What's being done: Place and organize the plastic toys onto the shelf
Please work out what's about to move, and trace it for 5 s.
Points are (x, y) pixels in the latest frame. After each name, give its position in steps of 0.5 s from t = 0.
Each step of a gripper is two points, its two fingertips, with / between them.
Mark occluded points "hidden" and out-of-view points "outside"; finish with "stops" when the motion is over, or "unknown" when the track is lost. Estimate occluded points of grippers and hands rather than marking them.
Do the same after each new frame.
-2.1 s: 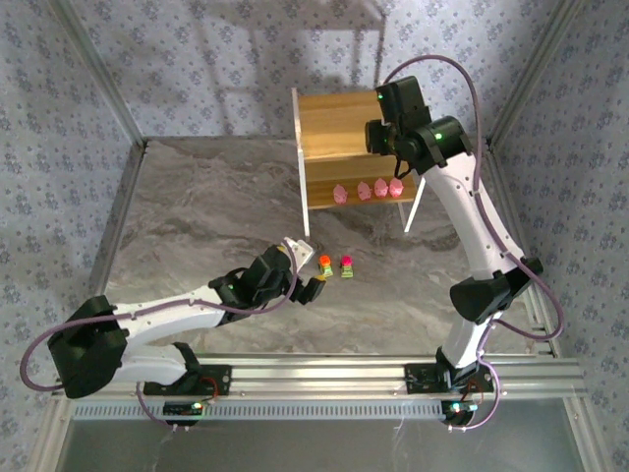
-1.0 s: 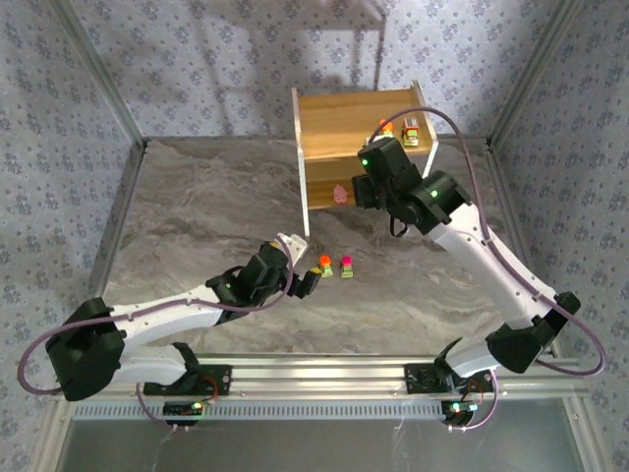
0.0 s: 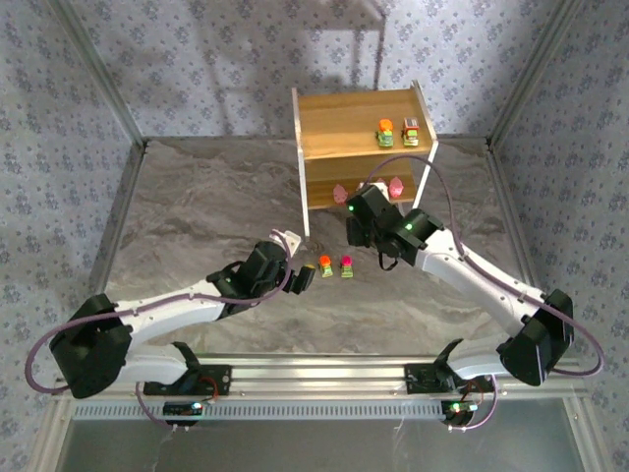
robot's right gripper: (356, 227)/(378, 225) (346, 243)/(366, 241) (339, 252)/(359, 250) (337, 259)/(356, 257) (339, 266)/(357, 265) (337, 269)/(353, 268) (340, 272)/(353, 271) (342, 272)/(355, 271) (341, 269)/(353, 269) (342, 267)/(351, 267) (348, 262)/(357, 261)

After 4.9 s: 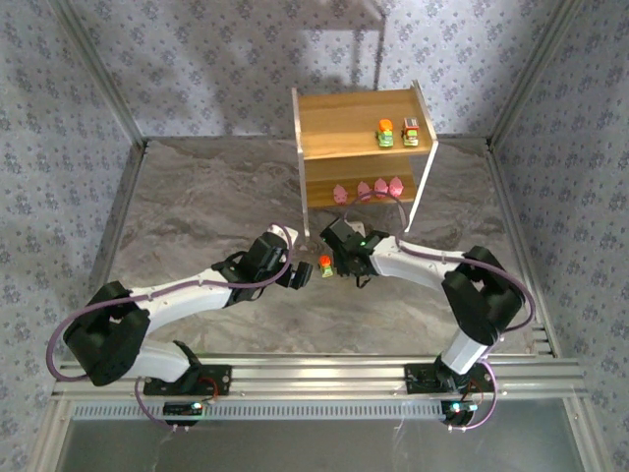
robot's left gripper: (275, 253)/(306, 266) (281, 251)/(311, 265) (290, 252)/(319, 269) (292, 252)/(320, 269) (292, 252)/(320, 270) (291, 251)/(319, 269) stops
robot's right gripper: (347, 263)/(356, 263) (351, 252)/(361, 252) (352, 234)/(363, 233) (353, 205)/(364, 204) (354, 186)/(365, 185) (351, 154)/(363, 153) (353, 138)/(365, 138) stops

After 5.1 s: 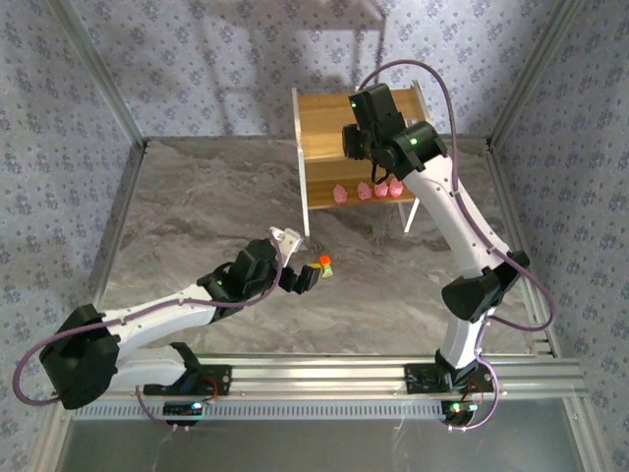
robot's left gripper: (288, 247)/(317, 265) (287, 247)/(316, 265) (281, 246)/(311, 262) (276, 246)/(307, 260) (274, 246)/(305, 258) (271, 250)/(302, 263) (269, 250)/(300, 261) (266, 252)/(298, 262) stops
robot's right gripper: (353, 138)/(369, 137) (353, 136)/(371, 134) (356, 160)/(375, 157) (344, 205)/(362, 201) (336, 229)/(355, 225) (329, 242)/(349, 239) (322, 253)/(342, 250) (319, 261)/(338, 258) (318, 267)/(335, 264) stops

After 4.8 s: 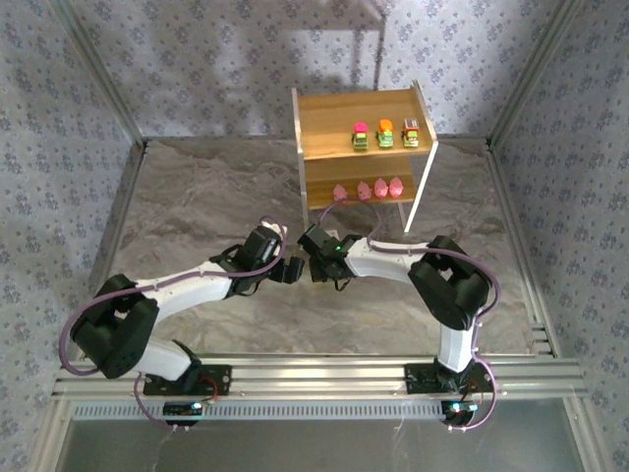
robot's left gripper: (265, 254)/(297, 263) (265, 254)/(296, 263) (265, 254)/(297, 263) (271, 251)/(302, 260) (276, 251)/(305, 261) (281, 250)/(310, 263) stops
robot's right gripper: (319, 271)/(335, 268) (322, 271)/(335, 269) (323, 270)/(334, 269) (325, 263)/(336, 261) (332, 253)/(344, 251) (330, 232)/(342, 230) (327, 214)/(341, 211) (326, 195)/(340, 192) (321, 173)/(336, 171) (324, 152)/(338, 150) (324, 144)/(338, 143)

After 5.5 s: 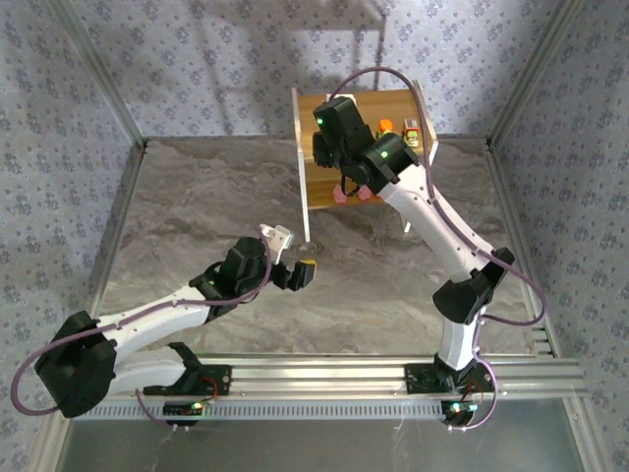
robot's left gripper: (285, 247)/(313, 263) (284, 248)/(312, 263) (284, 247)/(312, 263) (282, 246)/(311, 262) (278, 244)/(308, 259) (269, 243)/(300, 256) (257, 242)/(290, 253) (241, 242)/(275, 249) (226, 240)/(261, 242) (216, 241)/(252, 246) (176, 234)/(213, 229)
robot's right gripper: (323, 142)/(339, 142) (323, 144)/(338, 143) (322, 144)/(340, 143) (316, 145)/(338, 144) (322, 142)/(350, 140) (344, 168)/(384, 163) (378, 190)/(423, 187) (406, 207)/(450, 209) (427, 221)/(471, 228) (435, 224)/(478, 234) (431, 228)/(472, 235)

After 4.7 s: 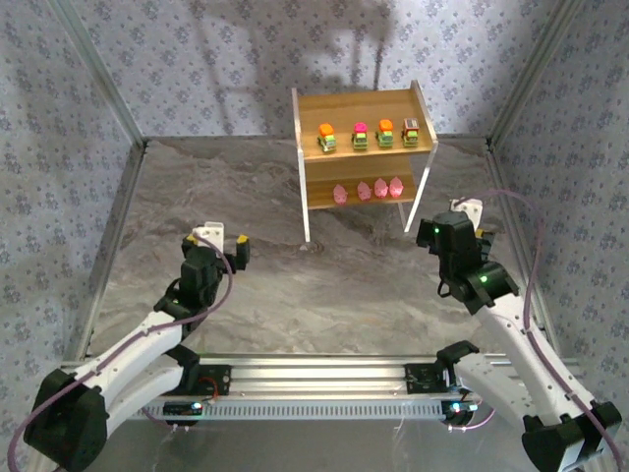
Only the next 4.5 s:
robot's left gripper: (203, 235)/(240, 237) (170, 234)/(207, 228) (178, 234)/(213, 231) (183, 231)/(216, 230) stops
robot's right gripper: (433, 223)/(475, 232) (430, 227)/(471, 234) (426, 228)/(467, 234) (420, 228)/(459, 231) (423, 224)/(461, 227) (425, 218)/(461, 221) (422, 218)/(457, 220) (418, 221)/(451, 221) stops

